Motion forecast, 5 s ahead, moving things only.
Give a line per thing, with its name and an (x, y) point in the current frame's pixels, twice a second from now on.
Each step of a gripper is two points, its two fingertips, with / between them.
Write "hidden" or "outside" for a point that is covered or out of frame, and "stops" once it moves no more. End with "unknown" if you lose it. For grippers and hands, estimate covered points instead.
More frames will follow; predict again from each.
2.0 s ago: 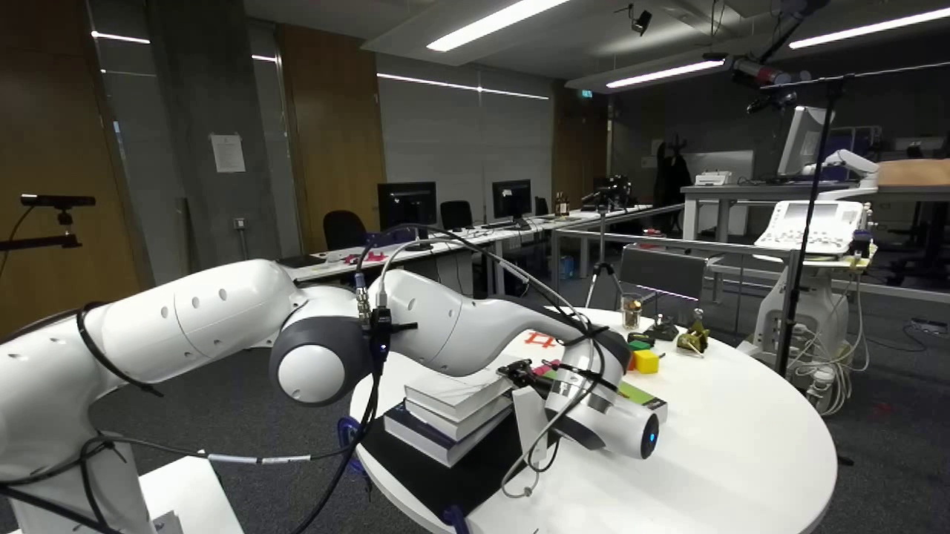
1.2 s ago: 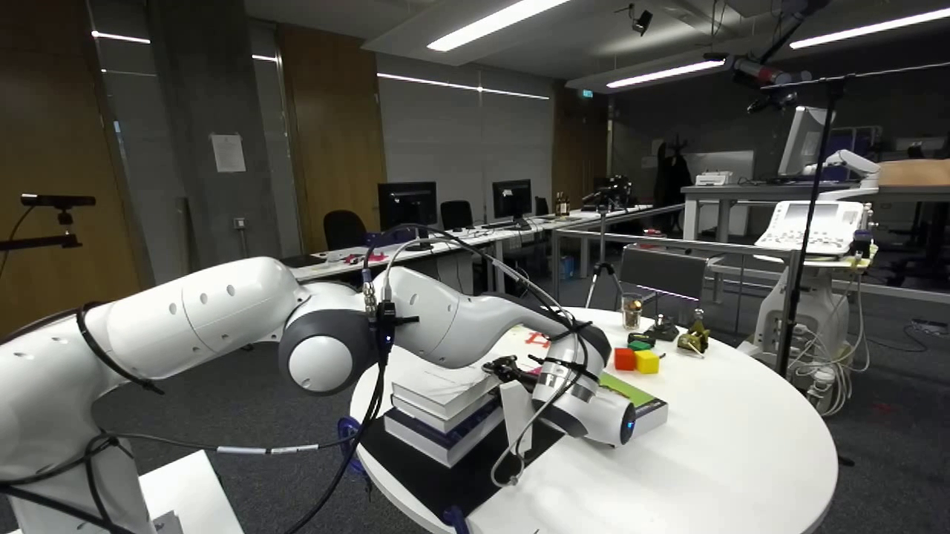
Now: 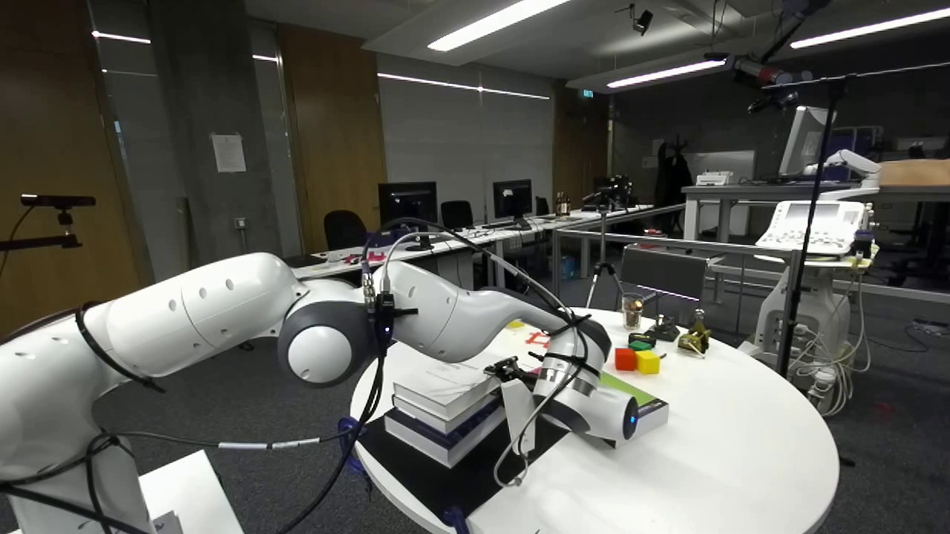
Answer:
white book: (448, 386) (454, 384) (456, 383) (459, 383) (469, 383) (491, 389) (500, 393) (501, 398) (502, 400) stops
gripper: (488, 390)/(485, 374) (494, 390)/(491, 373) (499, 389)/(495, 373) (500, 388)/(496, 372) (508, 390)/(504, 373) (535, 398)/(531, 379) (548, 405)/(544, 385) stops

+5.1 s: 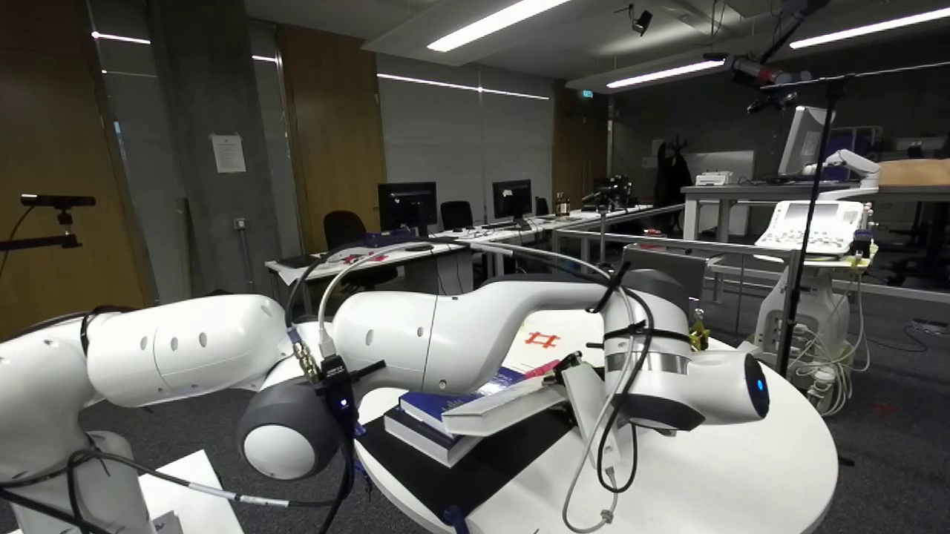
white book: (505, 406) (505, 423) (503, 434) (498, 437) (492, 441) (487, 441) (484, 437) (482, 434) (483, 431) (489, 430) (491, 430)
gripper: (551, 408)/(545, 387) (553, 418)/(544, 398) (551, 426)/(542, 406) (543, 429)/(534, 410) (536, 433)/(527, 414) (532, 433)/(523, 414) (528, 431)/(520, 412) (524, 426)/(516, 409) (526, 425)/(518, 407) (535, 424)/(527, 406) (538, 426)/(530, 408)

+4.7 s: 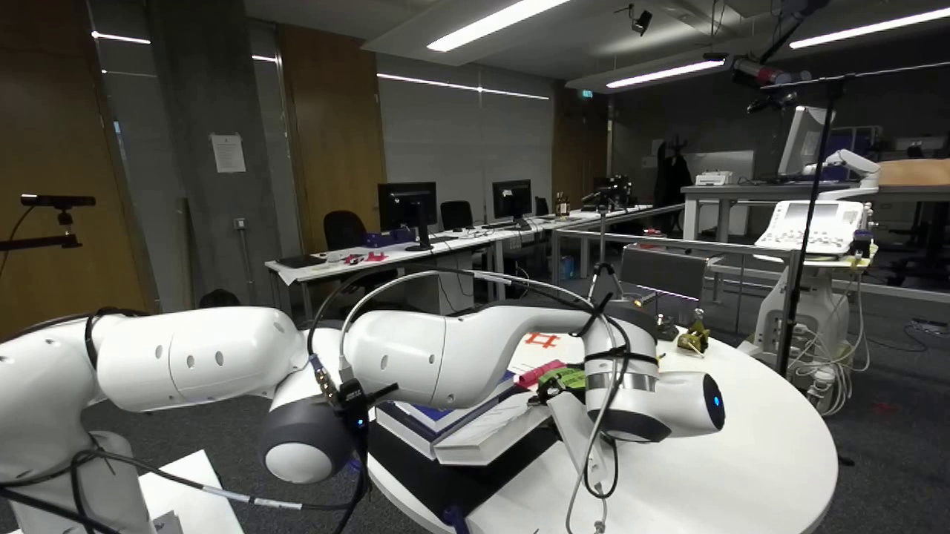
white book: (491, 430) (491, 430) (495, 431) (501, 432) (505, 429) (503, 430) (506, 444) stops
gripper: (537, 426)/(529, 407) (538, 426)/(530, 408) (540, 430)/(528, 397) (550, 427)/(533, 385) (554, 419)/(537, 378) (554, 418)/(537, 378) (564, 426)/(544, 385) (572, 417)/(549, 377) (571, 387)/(545, 351) (567, 370)/(541, 335) (568, 366)/(539, 334)

